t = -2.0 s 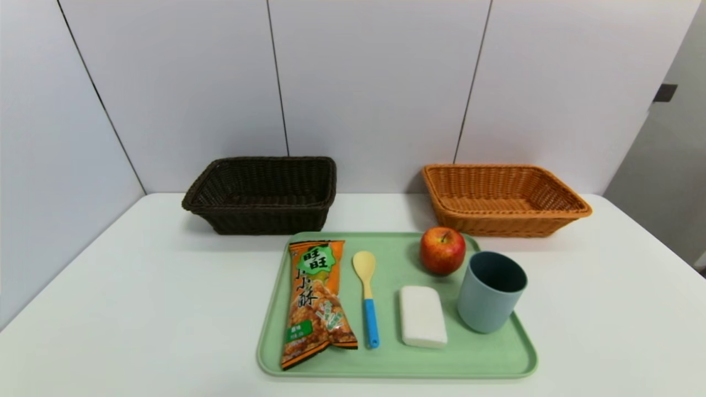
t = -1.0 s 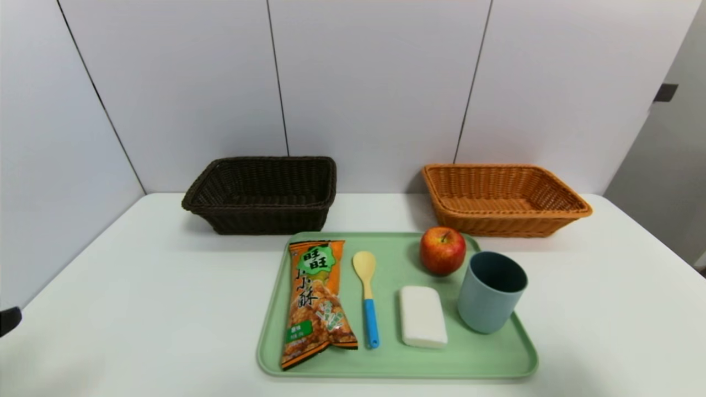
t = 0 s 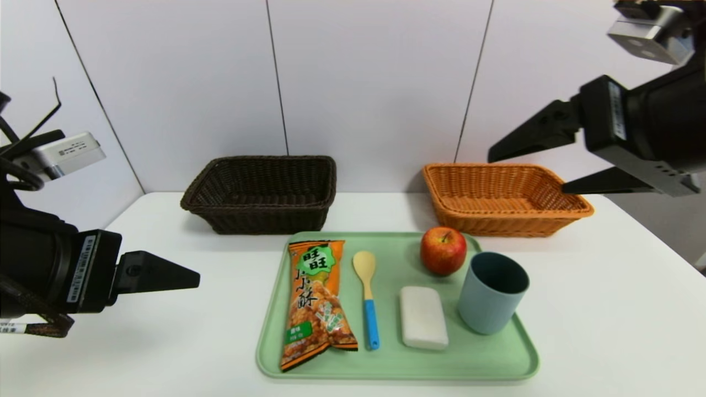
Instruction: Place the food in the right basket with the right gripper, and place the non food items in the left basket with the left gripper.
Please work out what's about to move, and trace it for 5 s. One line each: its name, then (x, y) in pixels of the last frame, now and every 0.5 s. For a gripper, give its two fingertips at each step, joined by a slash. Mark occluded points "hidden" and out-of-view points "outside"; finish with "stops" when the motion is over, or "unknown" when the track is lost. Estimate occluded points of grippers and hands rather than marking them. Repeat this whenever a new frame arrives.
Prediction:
orange snack bag: (317, 302) (317, 302) (317, 302) (317, 302) (317, 302) (317, 302) (325, 290) (341, 268) (357, 246) (438, 153) (484, 133)
robot's left gripper: (119, 284)/(195, 276) (81, 316)/(158, 308) (43, 344)/(118, 338) (31, 353)/(103, 349) (31, 359)/(102, 356) (31, 360)/(100, 358) (33, 365)/(100, 364) (35, 372)/(102, 372) (42, 376)/(106, 377) (45, 374)/(110, 375) (48, 375)/(113, 377)
robot's right gripper: (508, 162)/(581, 190) (363, 208)/(437, 221) (305, 254)/(379, 255) (288, 271)/(355, 267) (276, 293)/(340, 283) (284, 297)/(343, 287) (294, 296)/(343, 287) (312, 291)/(328, 288) (339, 247)/(354, 246) (415, 148)/(428, 153) (492, 116)/(501, 125)

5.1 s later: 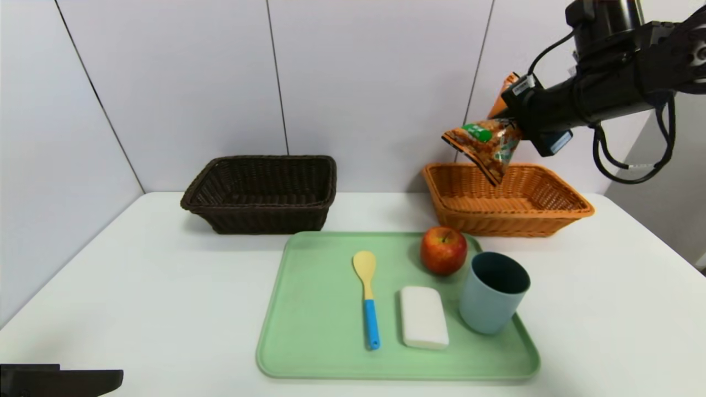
orange snack bag: (493, 133) (496, 153) (492, 170) (487, 187) stops
robot's left gripper: (48, 376)/(113, 377) (48, 377)/(113, 378) (50, 378)/(113, 379) (50, 378)/(113, 377) (110, 300)/(167, 282) (70, 331)/(140, 325) (191, 305)/(244, 330) (340, 283)/(388, 320) (416, 293)/(475, 352) (437, 298)/(496, 361) (454, 285)/(512, 342)
robot's right gripper: (495, 122)/(503, 132) (499, 145)/(503, 156) (503, 164)/(506, 176) (499, 156)/(507, 187) (496, 134)/(513, 176) (511, 130)/(556, 165) (543, 111)/(606, 140) (602, 113)/(670, 150) (641, 117)/outside (634, 121)/outside (637, 125)/outside

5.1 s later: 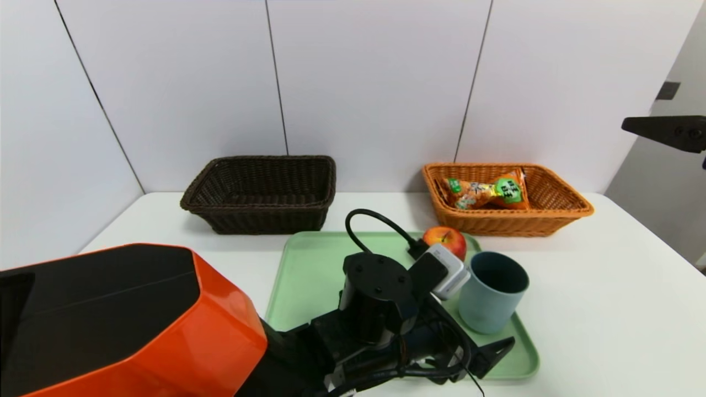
blue-grey cup: (492, 291) (492, 291) (492, 291) (495, 293) (504, 283) (517, 261) (408, 152) (263, 113) (233, 142) (238, 162) (242, 177)
robot's left gripper: (454, 284)/(512, 341) (458, 272)/(515, 321) (473, 266)/(532, 314) (488, 269)/(550, 316) (496, 278)/(539, 311) (505, 266)/(551, 298) (389, 119)/(431, 122) (232, 105)/(261, 101) (227, 141)/(254, 138) (234, 163)/(260, 160) (238, 175)/(263, 173)
robot's right gripper: (636, 127)/outside (633, 141)/outside (635, 147)/outside (638, 151)/outside (639, 154)/outside (638, 158)/outside (629, 170)/(704, 175) (619, 171)/(693, 175) (584, 158)/(651, 158) (579, 162)/(646, 161) (579, 163)/(646, 163)

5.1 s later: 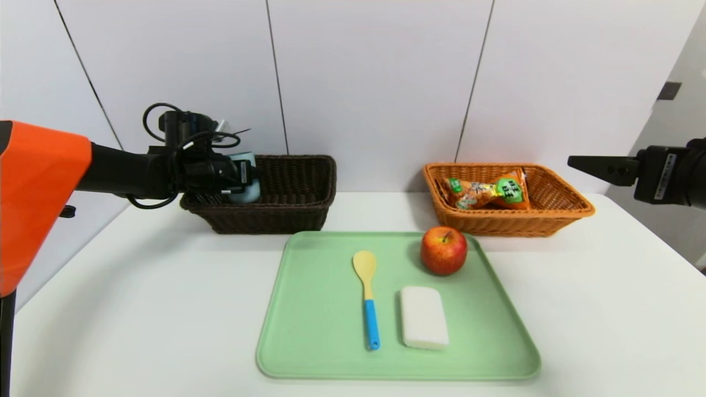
robot's left gripper: (238, 175)/(263, 173) (233, 172)/(265, 169) (221, 122)/(267, 117) (276, 198)/(341, 194) (315, 272)/(382, 273) (328, 289)/(391, 298) (331, 288)/(391, 299) (333, 293)/(392, 302) (331, 292)/(388, 299) (339, 296)/(389, 302) (365, 304)/(369, 304)
robot's right gripper: (579, 163)/(646, 163) (580, 163)/(647, 162) (580, 174)/(647, 174) (582, 182)/(651, 181) (581, 202)/(650, 202) (592, 222)/(661, 220) (600, 228)/(670, 226) (599, 230)/(669, 228) (600, 229)/(669, 227) (601, 225)/(671, 224) (603, 224)/(673, 222)

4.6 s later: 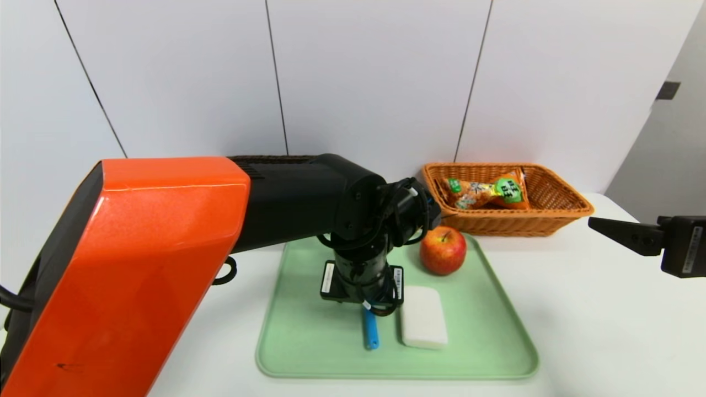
wooden spoon with blue handle: (367, 297) (365, 296) (368, 285) (382, 204) (306, 119) (295, 144) (294, 163) (288, 189) (282, 205) (282, 205) hidden
robot's left gripper: (344, 298)/(386, 303) (364, 303)/(368, 304) (368, 294)/(372, 294) (381, 209)/(385, 209) (309, 135)/(312, 133) (295, 157)/(298, 156) (297, 176)/(299, 175) (292, 189)/(308, 182) (290, 165)/(324, 152) (322, 216)/(382, 212) (361, 256)/(427, 260)
robot's right gripper: (601, 225)/(671, 224) (604, 223)/(674, 222) (608, 224)/(678, 223) (604, 234)/(674, 233) (605, 233)/(675, 235) (603, 230)/(673, 233) (600, 229)/(670, 232) (598, 229)/(668, 232) (600, 228)/(670, 232) (599, 236)/(670, 240) (602, 248)/(673, 251)

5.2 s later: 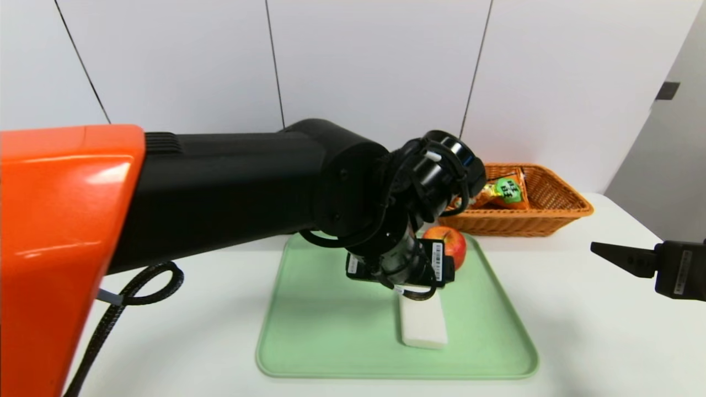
white soap bar: (422, 316) (422, 316) (422, 316) (422, 316) (422, 316) (422, 316) (422, 316) (422, 316) (422, 312) (422, 293) (404, 235)
robot's left gripper: (372, 269)/(438, 276) (382, 285)/(445, 293) (390, 299)/(456, 308) (388, 304)/(452, 314) (387, 306)/(450, 317) (390, 307)/(452, 320) (388, 306)/(451, 320) (390, 308)/(453, 323) (404, 311)/(440, 321) (406, 291)/(445, 298) (340, 204)/(376, 200)
robot's right gripper: (603, 251)/(674, 255) (604, 257)/(674, 262) (607, 260)/(678, 264) (614, 264)/(685, 268) (618, 267)/(689, 271) (618, 270)/(689, 273) (621, 269)/(692, 272) (628, 266)/(699, 269) (632, 266)/(703, 268) (632, 267)/(703, 270) (630, 271)/(700, 273)

